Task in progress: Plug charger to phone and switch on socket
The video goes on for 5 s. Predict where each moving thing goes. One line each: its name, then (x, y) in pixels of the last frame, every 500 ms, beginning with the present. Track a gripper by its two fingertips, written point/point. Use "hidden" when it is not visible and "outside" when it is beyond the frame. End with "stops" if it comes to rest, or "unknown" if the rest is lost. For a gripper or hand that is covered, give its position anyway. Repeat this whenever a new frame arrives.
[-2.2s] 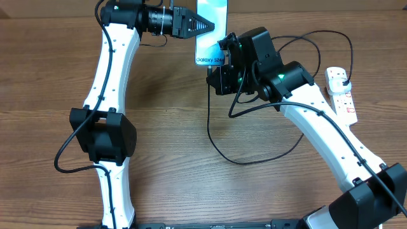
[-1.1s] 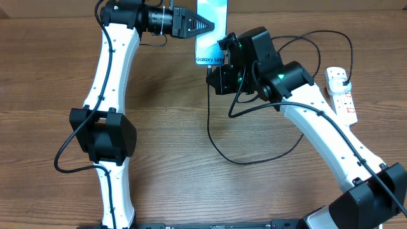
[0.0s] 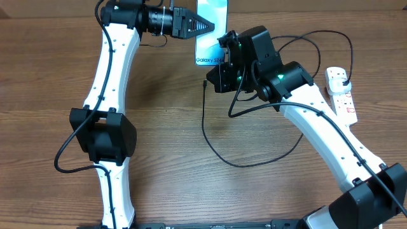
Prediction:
Galaxy smartphone with blue screen: (211, 31) (197, 32) (174, 36) (164, 43) (160, 44) (160, 44) (160, 45) (160, 44) (162, 43) (173, 31) (184, 15)
black charger cable plug: (205, 83) (205, 83) (205, 83) (205, 83) (205, 83) (205, 83) (205, 83) (206, 83) (209, 80) (207, 71) (204, 61)
robot's left gripper: (212, 26)/(213, 26) (190, 27)/(190, 27) (175, 31)/(175, 31) (159, 41)/(160, 40) (157, 41)/(157, 41) (156, 42)/(157, 41) (156, 42)/(157, 42) (156, 42)/(157, 42) (159, 39)/(160, 39) (175, 25)/(175, 25) (184, 2)/(184, 2)
robot's right gripper: (210, 77)/(210, 77) (211, 80)/(222, 80) (212, 55)/(230, 57) (208, 65)/(227, 67) (200, 88)/(214, 87) (206, 89)/(212, 89) (206, 87)/(210, 87) (207, 88)/(208, 88) (212, 88)/(212, 88) (207, 79)/(207, 79) (207, 65)/(207, 65)

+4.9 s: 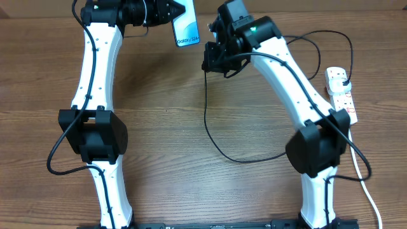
Galaxy smartphone with blue screen: (184, 18) (183, 6) stops
black charger cable plug: (205, 63) (202, 55) (199, 50) (195, 46) (207, 60) (220, 114) (222, 127) (221, 129) stops
robot's left gripper: (183, 8)/(183, 8) outside stops
robot's right gripper: (207, 68)/(207, 68) (202, 60)/(202, 60) (197, 59)/(197, 59) (197, 53)/(197, 53) (208, 68)/(208, 68) (221, 122)/(221, 122) (226, 134)/(236, 133) (224, 132)/(244, 132) (221, 134)/(238, 132) (219, 136)/(226, 133) (223, 135)/(228, 134)

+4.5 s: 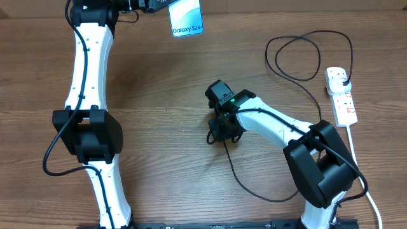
Galaxy smartphone with blue screen: (184, 6) (185, 6) (185, 6) (185, 8) (184, 8) (186, 8) (188, 9) (191, 9) stops
black charger cable plug: (221, 130) (219, 131) (218, 132) (210, 102) (203, 73) (191, 65) (192, 59) (193, 54) (194, 49) stops
robot's right gripper: (219, 136)/(226, 133) (223, 135)/(228, 134) (219, 136)/(219, 136) (211, 105)/(211, 105) (205, 79)/(205, 79) (193, 72)/(193, 72) (191, 60)/(191, 60) (194, 57)/(194, 57) stops

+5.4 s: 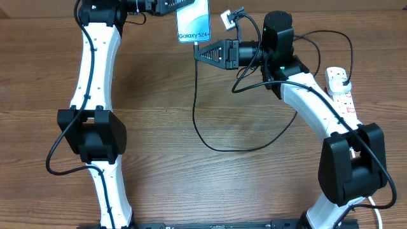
Galaxy smartphone with blue screen: (193, 10) (193, 9) (192, 9) (193, 9) (194, 9) (194, 10) (194, 10) (195, 19) (201, 49) (203, 73) (202, 78)
black charger cable plug: (196, 48) (196, 48) (195, 48) (195, 48) (195, 48) (195, 48) (196, 47) (197, 54) (201, 80) (203, 101) (203, 104)
robot's left gripper: outside outside outside outside outside outside outside (188, 16)/(188, 16) (196, 46)/(197, 46) (204, 69)/(205, 69) (202, 74)/(204, 74)
robot's right gripper: (197, 56)/(197, 56) (197, 56)/(197, 56) (196, 56)/(196, 56) (196, 56)/(196, 56) (196, 55)/(196, 55) (197, 55)/(197, 55) (197, 53)/(197, 53) (200, 53)/(211, 62) (220, 70)/(240, 83) (229, 72)/(250, 86) (230, 72)/(251, 86)

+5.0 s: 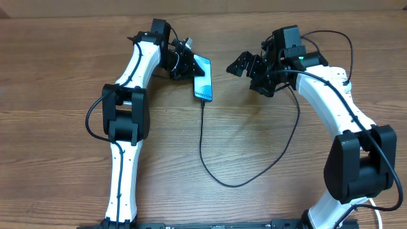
robot's left gripper: (202, 74)/(204, 74) (199, 78)/(204, 75) (190, 78)/(207, 72) (174, 78)/(196, 69) (129, 34)/(159, 28) (105, 17)/(139, 10) stops
robot's right gripper: (230, 72)/(251, 86) (230, 72)/(251, 87) (231, 72)/(252, 86) (235, 76)/(258, 90) (277, 81)/(299, 100) (362, 77)/(387, 100) (364, 96)/(387, 118) (354, 98)/(376, 119) (352, 94)/(371, 116) (350, 95)/(369, 117) (351, 96)/(370, 119)

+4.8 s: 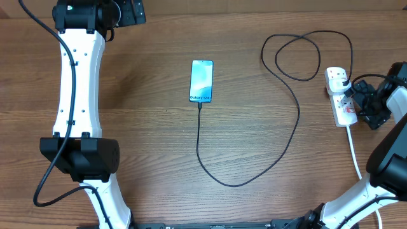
robot's right gripper: (349, 96)/(368, 118) (361, 92)/(380, 116) (354, 97)/(372, 120) (352, 95)/(370, 118) (349, 96)/(367, 118) (356, 94)/(375, 117) (352, 95)/(370, 117) (351, 95)/(369, 118) (352, 96)/(371, 119) (354, 97)/(373, 120) (340, 81)/(366, 105)

